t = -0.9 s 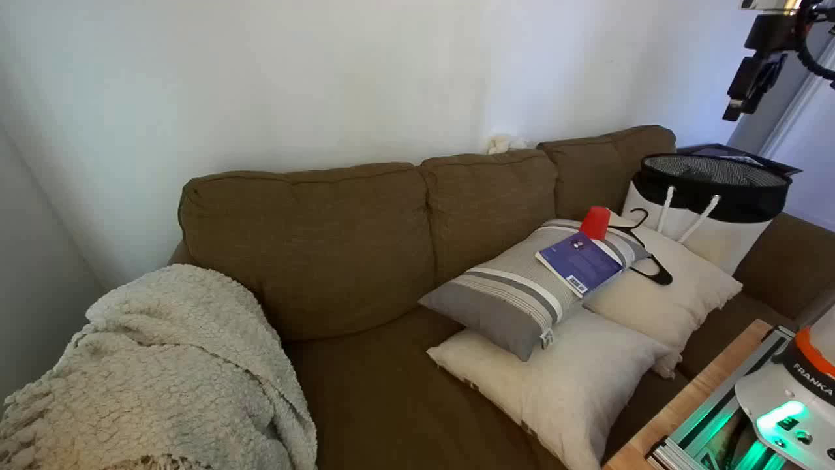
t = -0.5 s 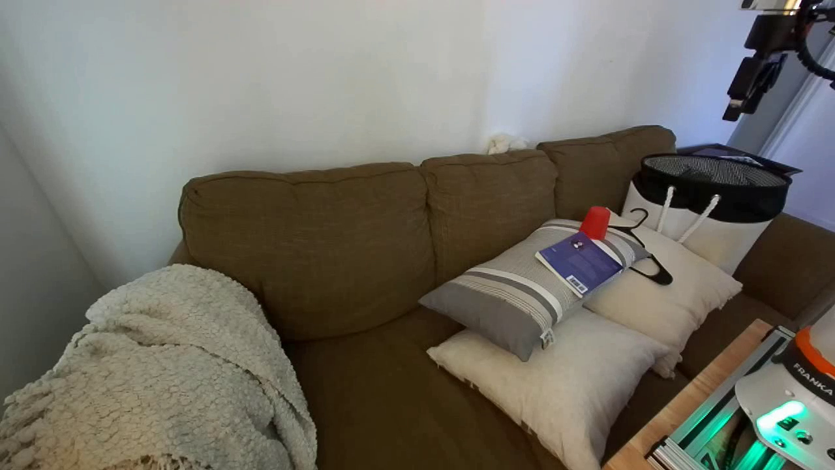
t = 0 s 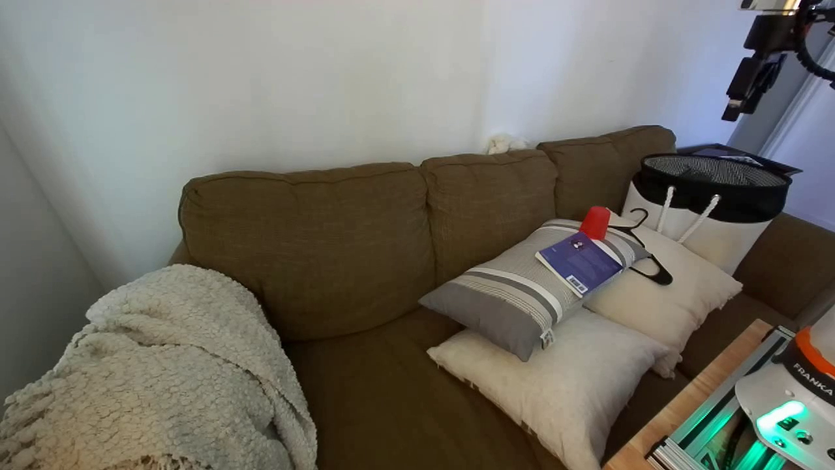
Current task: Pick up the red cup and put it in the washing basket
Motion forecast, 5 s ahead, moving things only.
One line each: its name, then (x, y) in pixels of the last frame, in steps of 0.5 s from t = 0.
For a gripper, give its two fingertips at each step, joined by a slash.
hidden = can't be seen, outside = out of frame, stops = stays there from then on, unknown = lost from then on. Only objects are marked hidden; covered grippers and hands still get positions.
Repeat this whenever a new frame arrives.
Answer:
red plastic cup: (595, 223) (595, 223) (595, 223) (595, 223) (595, 223) (595, 223) (597, 221) (609, 203) (642, 169) (685, 130) (681, 112)
gripper: (746, 114)/(730, 121) (705, 120)/(685, 130) (682, 148)/(662, 158) (646, 155)/(625, 161) (609, 197)/(587, 202) (609, 209)/(586, 212) (608, 220)/(587, 223) (610, 218)/(595, 222) (648, 166)/(629, 169) (698, 129)/(675, 130) (692, 112)/(670, 109)

